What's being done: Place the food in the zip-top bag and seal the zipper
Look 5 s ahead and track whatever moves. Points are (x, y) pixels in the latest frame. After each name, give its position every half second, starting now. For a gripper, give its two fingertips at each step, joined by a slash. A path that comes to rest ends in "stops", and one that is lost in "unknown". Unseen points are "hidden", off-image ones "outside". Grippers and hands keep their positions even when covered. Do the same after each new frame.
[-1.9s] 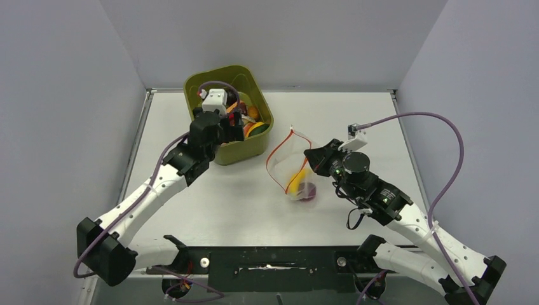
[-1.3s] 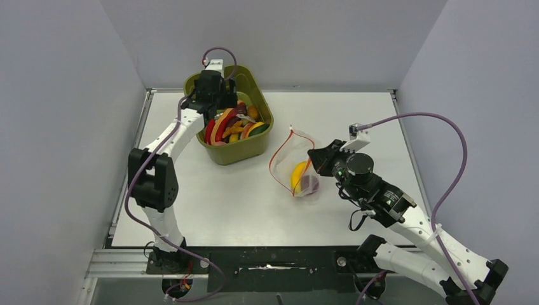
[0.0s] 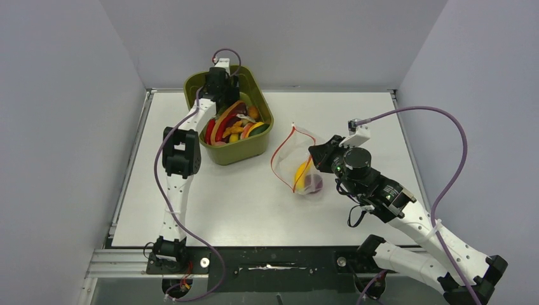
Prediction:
clear zip-top bag with red zipper: (297, 163) (298, 162) (300, 163) (299, 163) (297, 164) (295, 167) (289, 168) (287, 171) stops
dark round plum: (229, 97) (229, 97) (229, 97) (227, 97) (224, 94) (232, 100) (254, 128) (265, 147) (273, 161) (281, 175) (288, 175)
yellow banana: (302, 174) (301, 174) (304, 176) (303, 176) (301, 178) (300, 181) (297, 182) stops
robot's left gripper: (218, 92)/(235, 92) (221, 93)/(235, 93) (222, 93)/(234, 93) (221, 95)/(232, 94) (216, 91)/(228, 90) (216, 84)/(228, 83) (240, 117)/(249, 118) (259, 139)/(265, 143) (264, 151)/(270, 154) (259, 153)/(267, 156) (258, 151)/(269, 155)
robot's right gripper: (311, 147)/(312, 148) (313, 147)/(314, 148) (314, 147)/(316, 147) (314, 147)/(315, 147) (311, 150)/(312, 150) (306, 153)/(307, 154) (295, 152)/(296, 152) (290, 153)/(291, 153) stops

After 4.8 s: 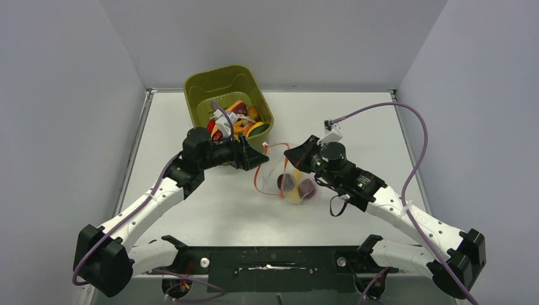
clear zip-top bag with red zipper: (286, 174) (288, 173) (290, 171) (289, 169) (289, 167) stops
dark round plum: (286, 182) (291, 168) (297, 160) (297, 161) (296, 160) stops
robot's left gripper: (258, 153)/(268, 157) (255, 148)/(267, 152) (236, 128)/(253, 131) (221, 111)/(237, 112) (219, 103)/(235, 105) (224, 97)/(237, 102) (226, 110)/(239, 114) (231, 112)/(236, 114) (232, 108)/(234, 108) (230, 97)/(232, 98) (225, 81)/(228, 82)
robot's right gripper: (286, 152)/(287, 153) (288, 154)/(289, 154) (303, 154)/(304, 154) (304, 150)/(305, 151) (299, 146)/(301, 146) stops

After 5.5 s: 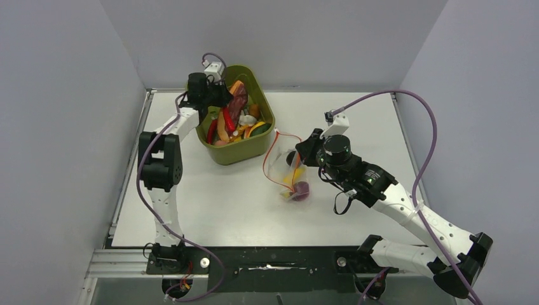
clear zip-top bag with red zipper: (286, 165) (287, 165) (288, 165) (288, 164) (292, 158) (300, 154) (304, 154) (303, 154) (300, 160) (296, 166) (289, 169)
dark round plum: (293, 159) (294, 158) (295, 158) (295, 158) (300, 153) (306, 148) (305, 147) (302, 148) (302, 156) (300, 161) (295, 164)
red chili pepper: (227, 115) (230, 119) (234, 123) (237, 125) (236, 125) (236, 125) (236, 126) (237, 125) (241, 114) (249, 102) (260, 108)
dark red meat slab with orange rim: (232, 109) (233, 114) (236, 117) (238, 119) stops
yellow banana: (292, 180) (293, 180) (294, 179) (294, 179) (299, 174) (305, 169) (306, 168) (305, 168) (305, 175) (302, 180) (296, 183)
purple onion: (301, 190) (301, 190) (302, 190) (302, 190) (305, 185) (312, 179) (315, 177) (315, 177) (313, 184) (311, 189) (304, 193)
robot's left gripper: (230, 96)/(232, 96) (225, 100)/(234, 101) (227, 110)/(236, 111) (233, 113)/(243, 115) (238, 109)/(248, 113) (241, 118)/(250, 122) (240, 118)/(249, 121) (238, 119)/(242, 120) (242, 103)/(246, 103) (246, 85)/(249, 85) (257, 91)/(259, 91)
robot's right gripper: (298, 146)/(299, 146) (298, 145)/(299, 145) (299, 145)/(300, 145) (299, 145)/(300, 145) (305, 141)/(306, 141) (312, 134)/(314, 134) (314, 126)/(315, 126) (313, 127)/(315, 127) (310, 139)/(312, 139) (306, 146)/(307, 147) (297, 144)/(298, 145)

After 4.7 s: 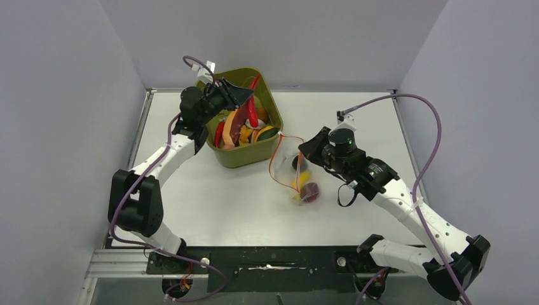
red chili pepper: (253, 102) (265, 114) (281, 135) (284, 151) (285, 160) (288, 166) (294, 171) (300, 175) stops
purple onion: (310, 192) (298, 195) (296, 192) (299, 191) (300, 190) (296, 190) (300, 193) (304, 197) stops
robot's left gripper: (251, 90)/(253, 90) (265, 100)/(267, 101) (282, 120)/(285, 122) (287, 137)/(289, 139) (284, 141)/(291, 146) (279, 139)/(287, 144) (268, 129)/(283, 136) (239, 106)/(255, 110) (241, 108)/(255, 110) (250, 105)/(263, 107) (256, 112)/(266, 114)

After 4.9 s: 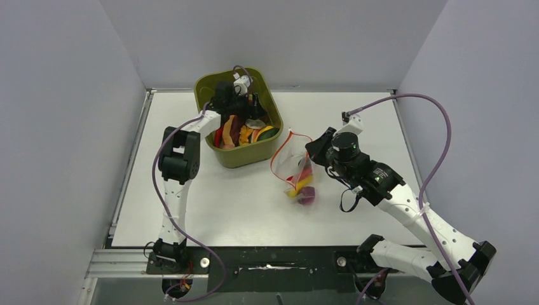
orange-brown potato: (264, 118) (264, 118) (259, 115) (253, 112) (249, 109) (248, 113) (271, 140) (281, 151) (283, 160) (296, 181) (300, 180)
robot's left gripper: (255, 112)/(266, 114) (259, 112)/(265, 113) (256, 110)/(263, 111) (247, 106)/(255, 107) (240, 102)/(248, 102) (241, 108)/(249, 109) (262, 132)/(268, 134) (275, 145)/(281, 148) (275, 149)/(284, 153) (274, 148)/(284, 153) (255, 133)/(267, 136)
robot's right gripper: (307, 146)/(308, 146) (308, 145)/(309, 146) (307, 145)/(308, 146) (304, 147)/(305, 147) (303, 148)/(304, 148) (300, 147)/(302, 148) (296, 147)/(298, 148) (297, 147)/(298, 148) (297, 147)/(298, 147) (299, 149)/(300, 149) (306, 148)/(307, 149)

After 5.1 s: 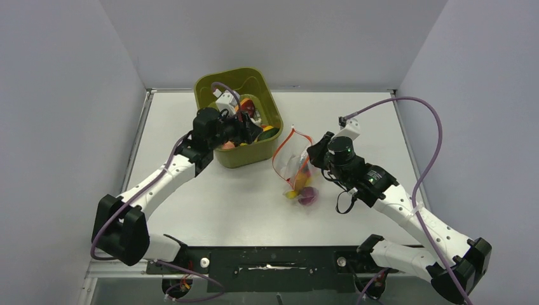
clear zip-top bag with red zipper: (296, 167) (299, 167) (302, 166) (311, 159) (316, 154) (315, 157) (313, 157) (310, 157) (307, 154) (304, 152) (302, 152)
dark round plum: (307, 163) (308, 163) (308, 163) (313, 154) (316, 150) (313, 153) (313, 153) (313, 154) (313, 152) (310, 149) (307, 148)
red chili pepper: (303, 174) (307, 173) (311, 171) (318, 161) (322, 156) (321, 158) (320, 158) (318, 158) (316, 157) stops
orange-brown potato: (302, 179) (304, 178) (305, 178) (314, 170) (318, 165) (317, 168) (316, 168) (315, 167) (314, 166) (310, 165) (307, 164)
white garlic bulb: (252, 122) (254, 121) (254, 121) (255, 121) (256, 120) (254, 115) (255, 99) (269, 107) (293, 132) (297, 142) (297, 141)
yellow banana: (299, 188) (301, 187) (303, 186) (314, 176) (318, 171) (317, 174) (316, 174) (315, 176) (312, 173) (307, 171) (304, 171)
purple onion: (307, 195) (308, 195) (309, 195) (320, 184) (327, 180) (325, 181) (325, 181) (323, 182) (318, 180) (314, 179) (312, 179)
robot's left gripper: (249, 126)/(261, 129) (242, 120)/(254, 121) (240, 120)/(253, 120) (242, 124)/(253, 123) (251, 117)/(252, 117) (250, 112)/(251, 112) (248, 92)/(250, 92) (262, 100)/(263, 100) (290, 133)/(291, 133) (291, 135)/(292, 135) (290, 135)/(295, 136)
robot's right gripper: (309, 149)/(310, 150) (314, 150)/(315, 150) (319, 145)/(320, 145) (323, 136)/(324, 136) (328, 129)/(329, 130) (325, 134)/(326, 134) (322, 133)/(323, 133) (316, 136)/(318, 136) (318, 130)/(320, 130) stops

